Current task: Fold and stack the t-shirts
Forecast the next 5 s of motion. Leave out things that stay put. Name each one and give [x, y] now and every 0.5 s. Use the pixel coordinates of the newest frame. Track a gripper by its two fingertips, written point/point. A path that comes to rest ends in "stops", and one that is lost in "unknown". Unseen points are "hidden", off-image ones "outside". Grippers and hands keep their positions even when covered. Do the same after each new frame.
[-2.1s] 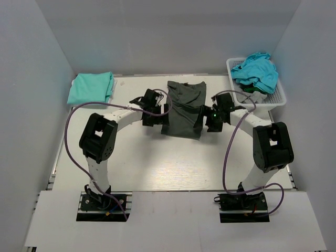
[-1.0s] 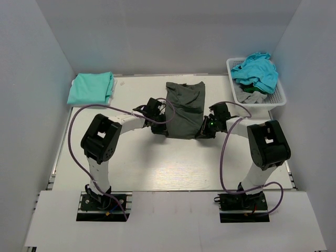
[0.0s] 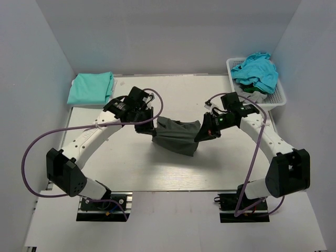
dark gray t-shirt: [176, 136] [175, 136] [176, 132] [177, 129] [177, 129] [177, 129] [178, 127] stops
robot's left gripper: [155, 133]/[155, 133] [157, 121]/[157, 121] [162, 114]/[162, 114] [156, 109]/[171, 107] [160, 112]/[174, 109] [167, 112]/[180, 109] [166, 98]/[179, 96] [166, 101]/[180, 98] [166, 137]/[179, 134] [162, 136]/[175, 133] [151, 118]/[166, 116]
robot's right gripper: [195, 140]/[195, 140] [194, 134]/[194, 134] [196, 127]/[196, 127] [195, 118]/[205, 124] [189, 117]/[199, 121] [180, 120]/[189, 122] [181, 113]/[192, 117] [183, 110]/[194, 111] [182, 136]/[192, 139] [184, 135]/[194, 137] [188, 127]/[199, 125]

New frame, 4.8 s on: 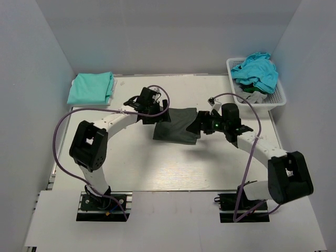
dark gray t-shirt: [177, 126] [177, 126] [179, 126] [164, 117] [140, 93] [112, 83] [100, 82] [95, 88] stops
robot's left gripper: [155, 123]/[170, 121] [153, 123]/[165, 123] [165, 124]/[165, 124] [154, 111]/[154, 111] [134, 79]/[134, 79] [100, 67]/[100, 67] [82, 69]/[82, 69] [70, 80]/[82, 79] [68, 84]/[83, 81] [96, 76]/[111, 74] [114, 93]/[128, 93]
robot's right gripper: [187, 128]/[197, 128] [191, 128]/[203, 126] [194, 128]/[207, 127] [199, 126]/[213, 125] [201, 122]/[215, 122] [203, 114]/[218, 115] [200, 113]/[215, 115] [198, 111]/[213, 113] [197, 112]/[211, 114] [197, 115]/[211, 117] [198, 119]/[213, 120]

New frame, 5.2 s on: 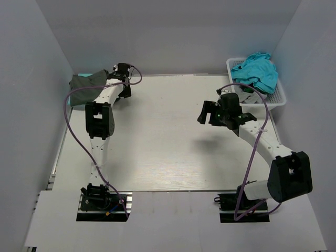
robot's left gripper: [111, 98]/[124, 97] [116, 97]/[116, 97] [110, 95]/[120, 95] [114, 97]/[116, 97] [113, 97]/[118, 97] [115, 98]/[119, 97] [116, 96]/[116, 96] [111, 85]/[111, 85] [111, 94]/[111, 94] [107, 93]/[107, 93] [99, 92]/[99, 92]
robot's right gripper: [198, 119]/[213, 121] [198, 122]/[212, 123] [197, 122]/[212, 124] [196, 122]/[211, 124] [196, 123]/[210, 124] [195, 124]/[209, 125] [194, 124]/[207, 126] [193, 124]/[206, 126] stops

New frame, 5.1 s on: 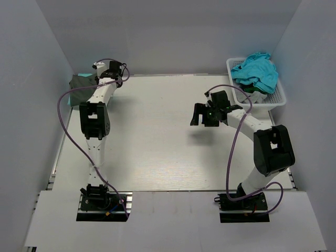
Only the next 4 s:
robot's left gripper: [99, 93]/[99, 93] [102, 98]/[105, 97] [105, 94]/[117, 90] [101, 91]/[113, 88] [101, 94]/[110, 93] [101, 89]/[101, 89] [107, 86]/[107, 86] [106, 94]/[118, 92] [93, 81]/[111, 75]
robot's right gripper: [191, 124]/[204, 125] [190, 123]/[204, 124] [190, 124]/[203, 125] [189, 124]/[202, 125] [188, 123]/[201, 124] [187, 123]/[200, 125] [187, 123]/[200, 125] [188, 124]/[201, 125] [191, 110]/[204, 111]

